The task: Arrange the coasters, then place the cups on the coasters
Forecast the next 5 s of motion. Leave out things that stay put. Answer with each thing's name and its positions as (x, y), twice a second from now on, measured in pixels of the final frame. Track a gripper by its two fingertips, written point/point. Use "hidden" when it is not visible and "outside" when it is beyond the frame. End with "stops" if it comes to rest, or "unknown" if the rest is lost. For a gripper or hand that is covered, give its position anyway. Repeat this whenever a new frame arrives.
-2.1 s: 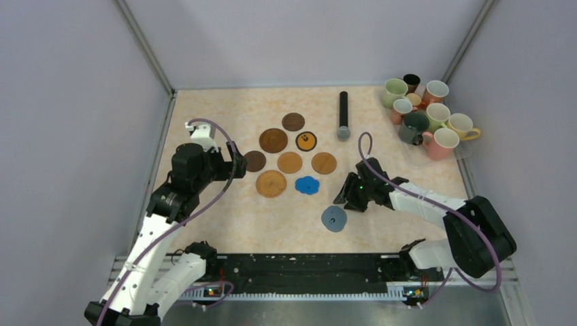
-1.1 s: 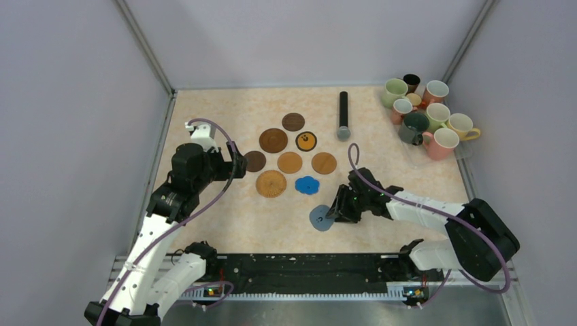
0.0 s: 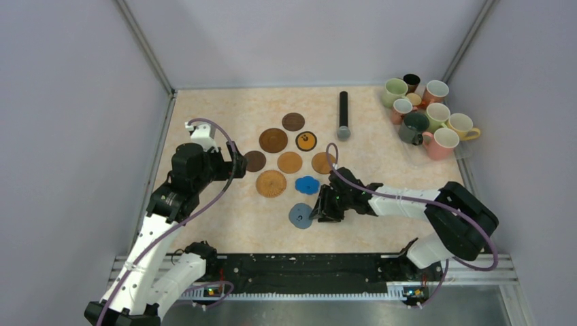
grey-blue round coaster: (301, 215) (298, 214) (295, 211) (294, 209) stops
robot's right gripper: (311, 217)/(319, 220) (304, 223)/(312, 226) (296, 220)/(303, 222) (294, 219)/(301, 221) (291, 218)/(299, 220) (290, 218)/(298, 220) (300, 209)/(311, 209) (333, 168)/(362, 169) (399, 141)/(415, 144) (426, 135)/(434, 137) (432, 129)/(439, 131)

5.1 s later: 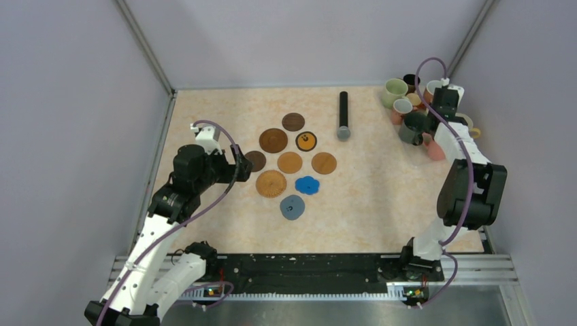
large pink mug: (441, 144) (440, 144) (440, 144) (437, 139) (432, 132) (411, 130) (355, 151) (324, 143) (301, 122) (292, 115) (292, 117)
robot's right gripper: (432, 129)/(439, 131) (435, 133)/(440, 135) (437, 134)/(438, 134) (441, 135)/(442, 135) (446, 130)/(446, 131) (410, 115)/(411, 115) (349, 149)/(349, 148) (323, 145)/(323, 144) (298, 124)/(298, 123) (289, 118)/(289, 117) (289, 121)/(289, 120)

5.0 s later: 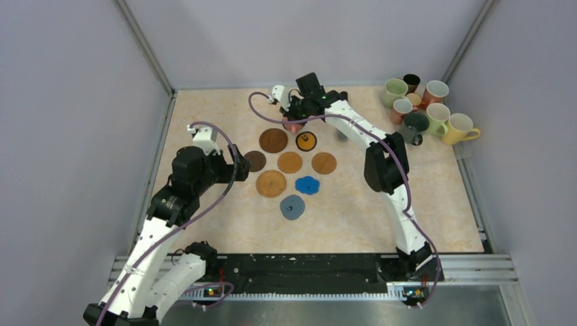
robot's right gripper: (289, 121)/(289, 120) (288, 116)/(288, 116) (288, 118)/(288, 117) (288, 118)/(289, 117) (285, 114)/(287, 107) (289, 110)/(304, 88) (340, 91)/(366, 77) (408, 104)/(421, 102) (406, 119)/(417, 118) (402, 124)/(408, 123) (403, 125)/(405, 124)

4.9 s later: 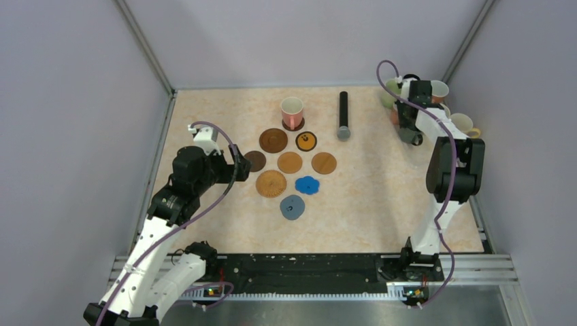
dark green mug: (413, 128) (414, 131) (377, 144) (340, 157) (314, 169) (298, 175) (288, 173) (280, 172) (260, 144) (255, 121) (263, 123)
robot's left gripper: (226, 163)/(251, 162) (226, 163)/(251, 162) (225, 163)/(250, 162) (235, 166)/(258, 166) (261, 161)/(279, 163) (278, 170)/(294, 174) (280, 175)/(280, 175) (270, 171)/(271, 171) (245, 145)/(245, 145) (241, 127)/(241, 127) (252, 130)/(252, 130)
robot's right gripper: (403, 125)/(406, 124) (403, 127)/(404, 127) (397, 115)/(398, 115) (342, 148)/(342, 147) (305, 189)/(305, 188) (293, 192)/(294, 191) (281, 189)/(281, 188) (286, 194)/(296, 169) (315, 185)/(340, 165) (336, 179)/(364, 169) (342, 179)/(370, 170)

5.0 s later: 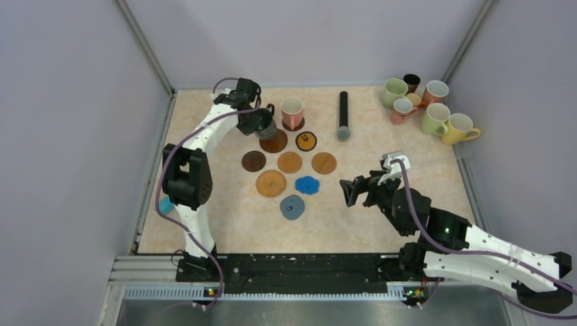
robot's left gripper: (252, 130)/(252, 130) (254, 132)/(255, 132) (256, 134)/(257, 133) (258, 135)/(258, 135) (260, 136)/(261, 135) (260, 137)/(261, 136) (260, 137)/(262, 135) (261, 138)/(264, 134) (255, 140)/(269, 126) (241, 124)/(263, 107) (241, 157)/(265, 154)
robot's right gripper: (342, 179)/(370, 171) (344, 179)/(373, 171) (345, 180)/(374, 171) (346, 180)/(376, 171) (347, 180)/(376, 172) (349, 180)/(378, 172) (350, 179)/(380, 172) (350, 180)/(379, 172) (348, 181)/(377, 173) (330, 183)/(359, 172) (367, 146)/(383, 145)

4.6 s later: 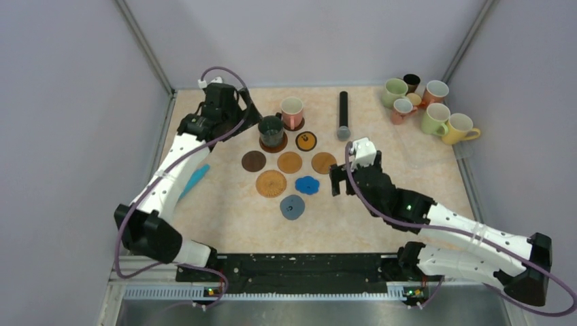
small salmon cup: (401, 111) hidden hidden (401, 111) (401, 111) (403, 111) (397, 108) (367, 109) (325, 126) (314, 131) (307, 134)
robot's left gripper: (237, 130)/(261, 117) (241, 163)/(264, 162) (240, 165)/(265, 168) (241, 164)/(265, 167) (241, 164)/(265, 167) (240, 164)/(264, 167) (237, 163)/(262, 165) stops
robot's right gripper: (332, 173)/(360, 164) (379, 133)/(390, 133) (386, 108)/(392, 107) (393, 107)/(399, 106) (393, 109)/(396, 108) (394, 110)/(395, 110) (397, 103)/(398, 103) (352, 107)/(352, 107) (317, 124)/(317, 124) (302, 130)/(302, 130) (301, 132)/(301, 131)

